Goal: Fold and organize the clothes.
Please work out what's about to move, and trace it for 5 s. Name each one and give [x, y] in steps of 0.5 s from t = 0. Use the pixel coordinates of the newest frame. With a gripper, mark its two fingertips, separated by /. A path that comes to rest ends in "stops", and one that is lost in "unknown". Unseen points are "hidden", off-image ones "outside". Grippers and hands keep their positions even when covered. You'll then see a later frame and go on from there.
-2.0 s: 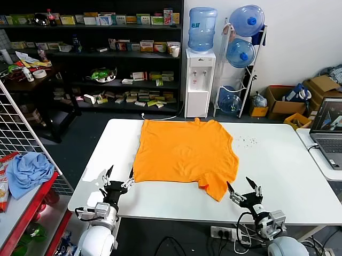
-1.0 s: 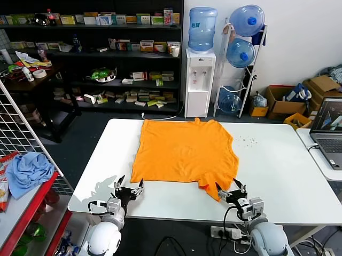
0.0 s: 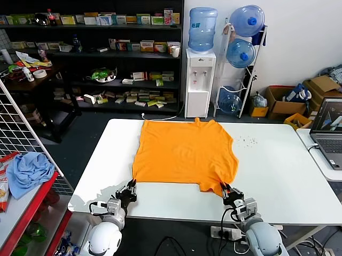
orange T-shirt: [187, 154] [189, 159] [193, 168] [193, 166] [193, 162] [192, 159] [192, 159] [192, 159] [192, 159] [194, 159] [196, 161]
robot's left gripper: [132, 179]/[135, 179] [130, 179]/[131, 180] [131, 187]/[132, 187] [136, 181]/[137, 181] [140, 171]/[141, 172] [138, 163]/[143, 165] [132, 168]/[148, 172] [132, 175]/[151, 178] [133, 176]/[151, 178] [136, 176]/[145, 178] [141, 179]/[142, 179]
robot's right gripper: [225, 185]/[223, 186] [235, 189]/[233, 190] [244, 197]/[242, 198] [242, 182]/[240, 182] [237, 169]/[236, 170] [236, 164]/[229, 166] [250, 173]/[232, 178] [254, 179]/[235, 185] [256, 181]/[238, 185] [250, 185]/[242, 186] [246, 189]/[245, 189]

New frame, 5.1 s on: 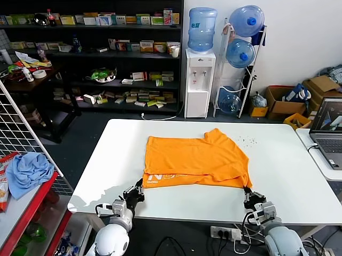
orange T-shirt: [196, 161] [196, 161] [197, 168] [198, 174] [199, 175] [199, 175] [199, 175] [199, 175] [198, 175] [196, 174] [195, 174]
robot's left gripper: [141, 179]/[143, 179] [139, 181]/[149, 182] [141, 184]/[143, 185] [135, 190]/[139, 191] [130, 187]/[146, 191] [134, 157]/[153, 161] [145, 143]/[163, 146] [147, 140]/[163, 144] [145, 145]/[158, 148] [147, 149]/[152, 151] [144, 149]/[145, 149]
robot's right gripper: [246, 189]/[244, 190] [246, 190]/[244, 190] [247, 193]/[246, 193] [254, 204]/[251, 205] [260, 196]/[245, 201] [261, 164]/[241, 168] [253, 147]/[236, 149] [245, 146]/[229, 147] [235, 150]/[224, 151] [229, 151]/[228, 151] [235, 150]/[234, 150]

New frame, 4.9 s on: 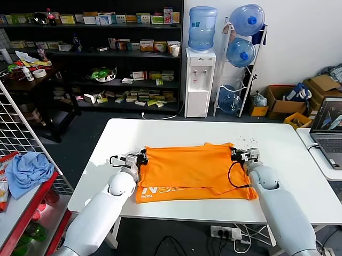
orange T-shirt: [196, 173] [194, 179] [195, 185] [195, 186] [195, 186] [193, 186] [181, 186] [148, 180] [134, 177] [149, 178] [155, 180]
robot's left gripper: [145, 149]/[146, 149] [139, 156]/[140, 156] [141, 177]/[143, 178] [135, 177]/[148, 180] [135, 183]/[149, 185] [141, 186]/[145, 186] [131, 183]/[133, 184] [86, 169]/[87, 169] [95, 162]/[97, 163] [143, 168]/[144, 168] [170, 173]/[177, 175]
robot's right gripper: [233, 149]/[231, 149] [242, 163]/[241, 163] [245, 185]/[243, 186] [250, 185]/[236, 189] [251, 185]/[231, 192] [250, 185]/[230, 192] [248, 183]/[228, 190] [246, 182]/[226, 189] [250, 182]/[230, 189] [255, 180]/[235, 186] [253, 178]/[233, 183]

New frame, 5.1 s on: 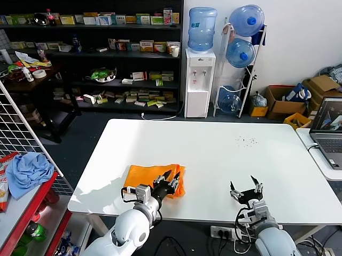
orange T-shirt: [156, 181] [157, 182] [157, 182] [157, 182] [157, 182] [146, 179] [114, 172] [79, 165] [60, 161] [69, 162] [96, 162]
robot's left gripper: [171, 172]/[180, 174] [149, 167]/[167, 170] [124, 172]/[141, 174] [124, 176]/[140, 177] [131, 177]/[139, 178] [132, 176]/[134, 176] [103, 170]/[104, 170] [54, 156]/[56, 157] [33, 144]/[35, 145] [59, 150]/[61, 151] [103, 158]/[105, 158]
robot's right gripper: [253, 178]/[232, 183] [251, 177]/[230, 182] [251, 180]/[231, 185] [251, 180]/[231, 186] [251, 178]/[231, 184] [249, 176]/[229, 182] [244, 173]/[225, 179] [242, 172]/[222, 178] [239, 172]/[220, 178] [242, 175]/[222, 181] [247, 176]/[227, 182]

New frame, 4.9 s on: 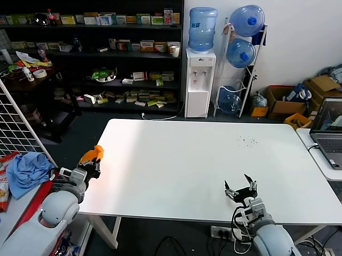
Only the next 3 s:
orange T-shirt: [89, 161] [121, 164] [152, 168] [169, 169] [171, 171] stops
robot's left gripper: [95, 156]/[97, 157] [134, 163]/[135, 163] [172, 167]/[174, 168] [192, 165]/[200, 165] [180, 156]/[199, 157] [120, 159]/[141, 164] [107, 158]/[128, 164]
robot's right gripper: [246, 176]/[226, 182] [251, 178]/[231, 184] [258, 179]/[237, 185] [261, 178]/[240, 183] [257, 173]/[236, 178] [255, 168]/[235, 171] [260, 167]/[239, 169]

